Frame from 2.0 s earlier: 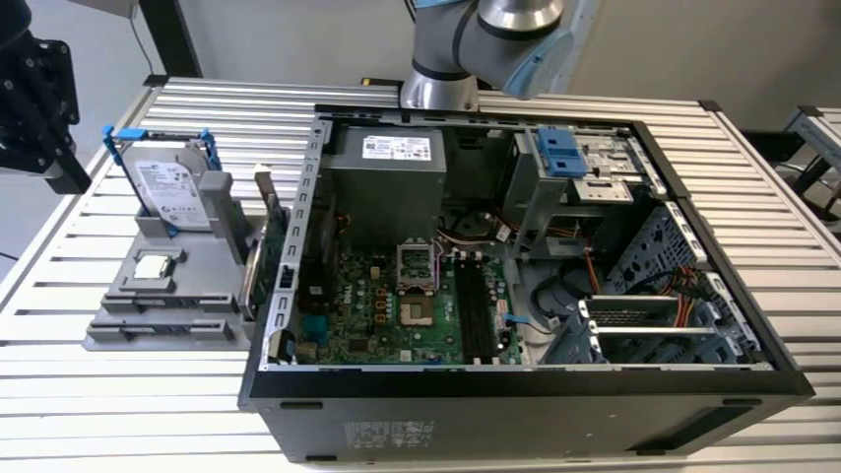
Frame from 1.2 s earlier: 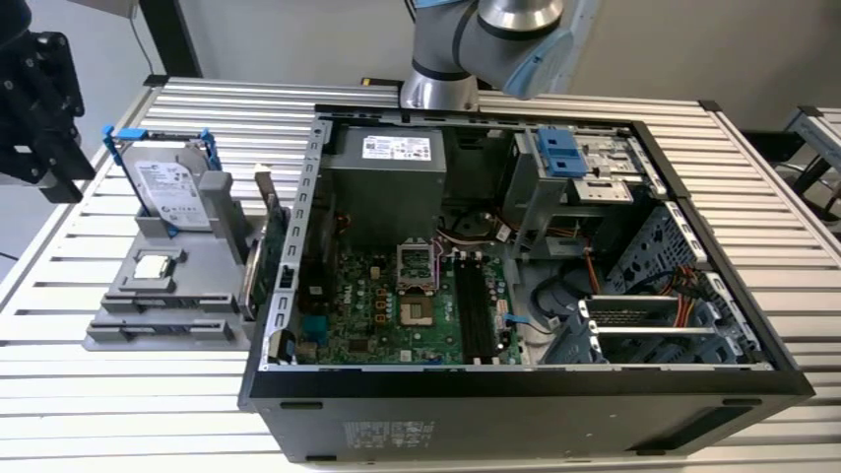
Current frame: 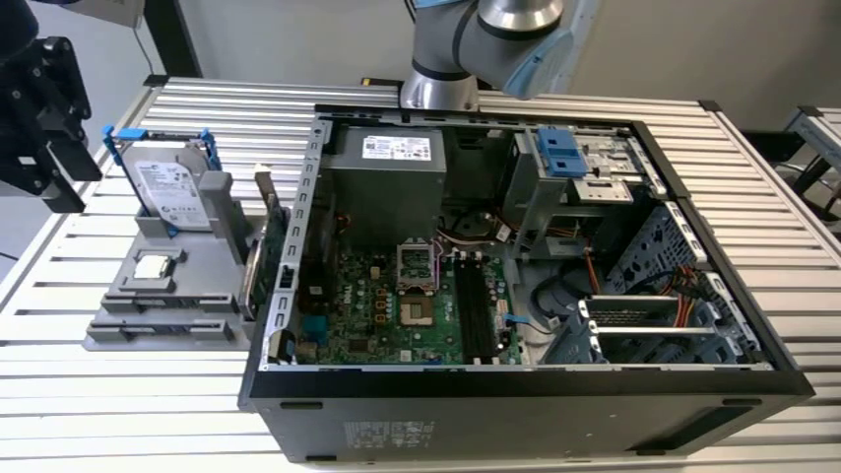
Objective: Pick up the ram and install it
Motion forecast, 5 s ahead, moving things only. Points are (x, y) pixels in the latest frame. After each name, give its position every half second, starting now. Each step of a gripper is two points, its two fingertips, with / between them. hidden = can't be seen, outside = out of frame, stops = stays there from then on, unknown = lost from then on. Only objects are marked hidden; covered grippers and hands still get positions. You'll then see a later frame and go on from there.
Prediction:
gripper: (92, 146)/(49, 224) (99, 152)/(57, 230) (101, 156)/(60, 233) (101, 156)/(61, 233) (105, 160)/(66, 236) (108, 165)/(70, 241) (111, 169)/(73, 245) (114, 174)/(77, 249) (117, 178)/(81, 254) (119, 182)/(84, 257) (122, 187)/(88, 262)

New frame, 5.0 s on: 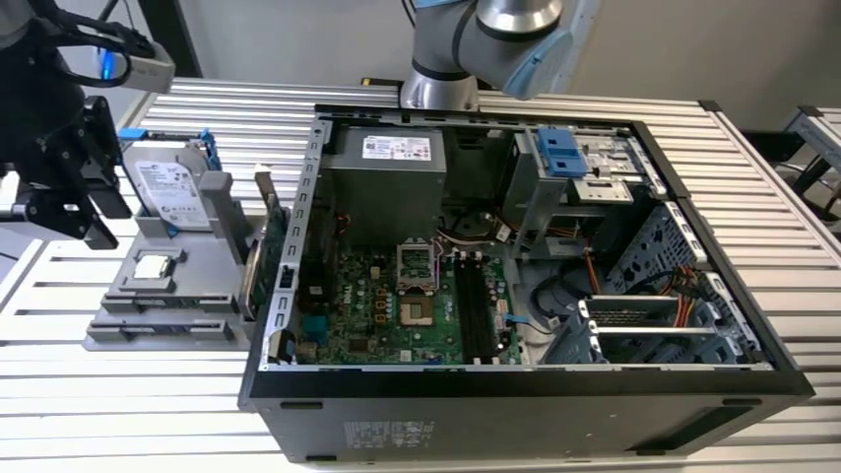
gripper: (122, 187)/(88, 262) (124, 191)/(90, 265) (127, 195)/(94, 270) (128, 198)/(96, 272) (129, 199)/(97, 274) (132, 204)/(101, 278) (134, 210)/(104, 283) (136, 215)/(106, 289) (137, 222)/(108, 296) (139, 227)/(110, 302) (141, 233)/(112, 308)

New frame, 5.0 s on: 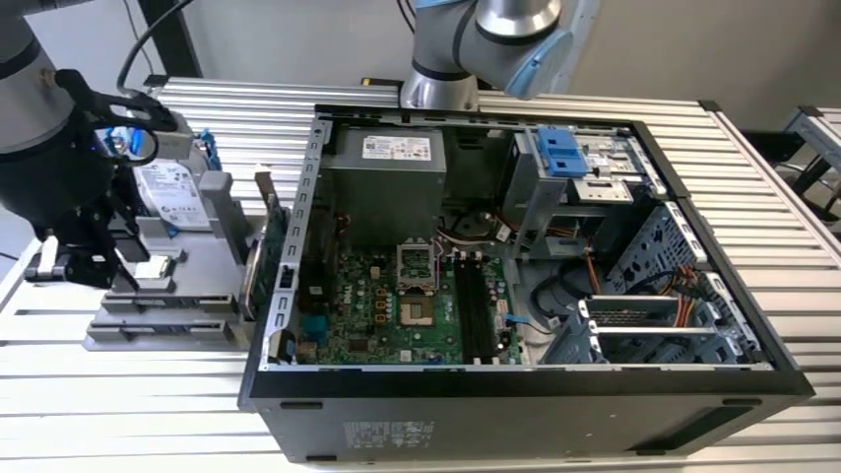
gripper: (141, 233)/(112, 308) (142, 239)/(114, 314) (144, 245)/(116, 320) (154, 259)/(127, 332) (158, 264)/(132, 337) (160, 267)/(133, 340) (163, 271)/(136, 343) (165, 275)/(139, 346) (166, 280)/(140, 352) (168, 284)/(142, 356) (170, 287)/(145, 359)

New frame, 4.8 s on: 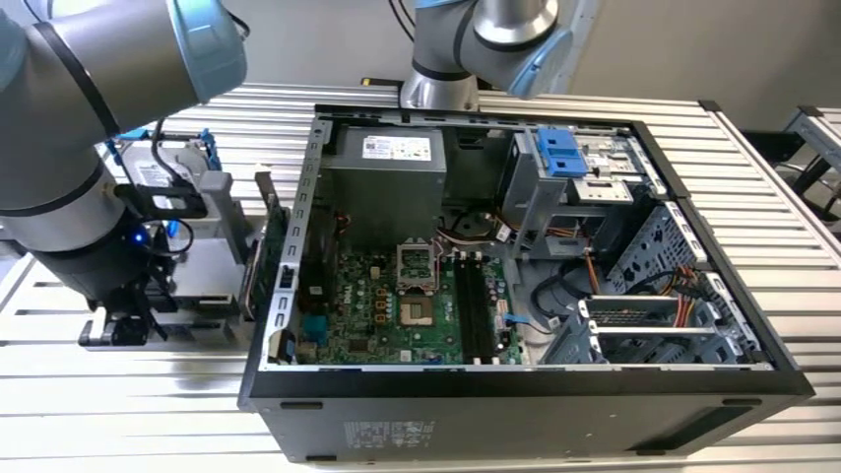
gripper: (169, 286)/(144, 358) (171, 289)/(145, 360) (172, 290)/(146, 361) (172, 291)/(147, 362) (172, 291)/(147, 362) (166, 322)/(161, 337) (165, 330)/(165, 330) stops

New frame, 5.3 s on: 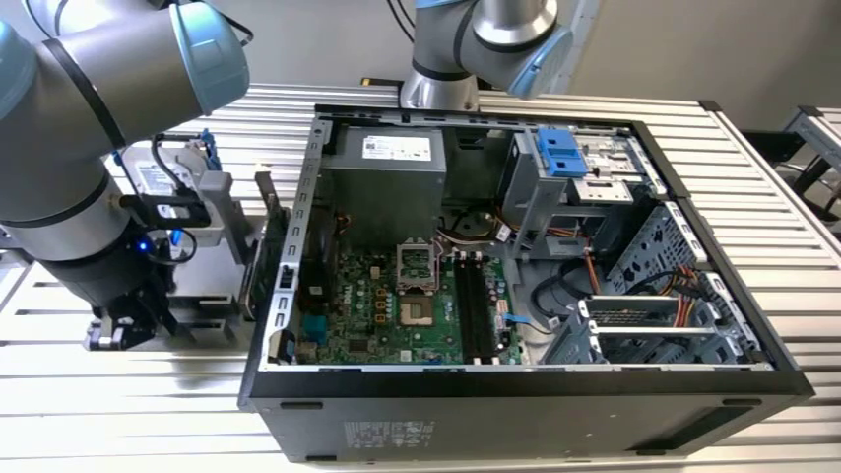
black RAM stick: (159, 328) (158, 328) (156, 325) (152, 321) (148, 315) (144, 309) (140, 305) (136, 299) (133, 294) (130, 289) (126, 284)
gripper: (165, 331)/(165, 331) (164, 330)/(164, 330) (161, 326)/(161, 326) (157, 320)/(157, 320) (153, 316)/(153, 316) (150, 311)/(150, 311) (145, 305)/(145, 305) (141, 299)/(141, 299) (137, 294)/(137, 294) (133, 288)/(133, 288) (129, 283)/(129, 283)

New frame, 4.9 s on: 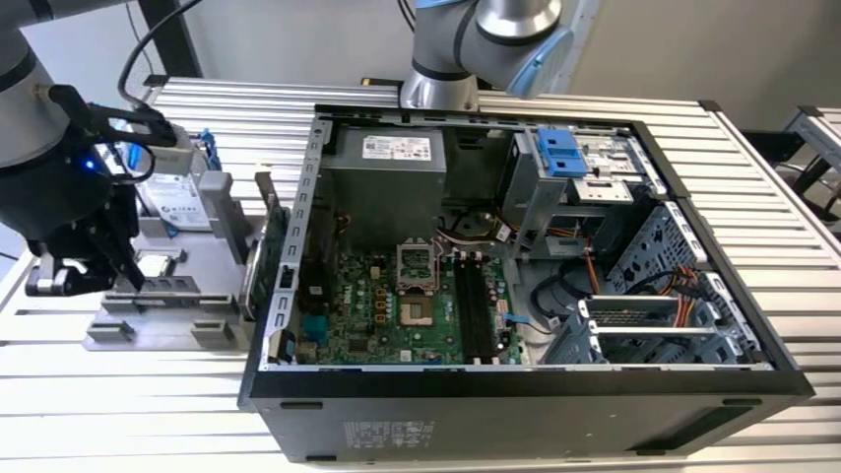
black RAM stick: (127, 285) (121, 277) (116, 270) (112, 264) (108, 259) (104, 253) (100, 247) (95, 240) (90, 233) (83, 224) (75, 214)
gripper: (130, 284)/(130, 284) (125, 278)/(125, 278) (121, 272)/(121, 272) (116, 265)/(116, 265) (111, 259)/(111, 259) (108, 254)/(108, 254) (105, 250)/(105, 250) (101, 245)/(101, 245) (94, 236)/(94, 236) (86, 225)/(86, 225) (78, 214)/(78, 214)

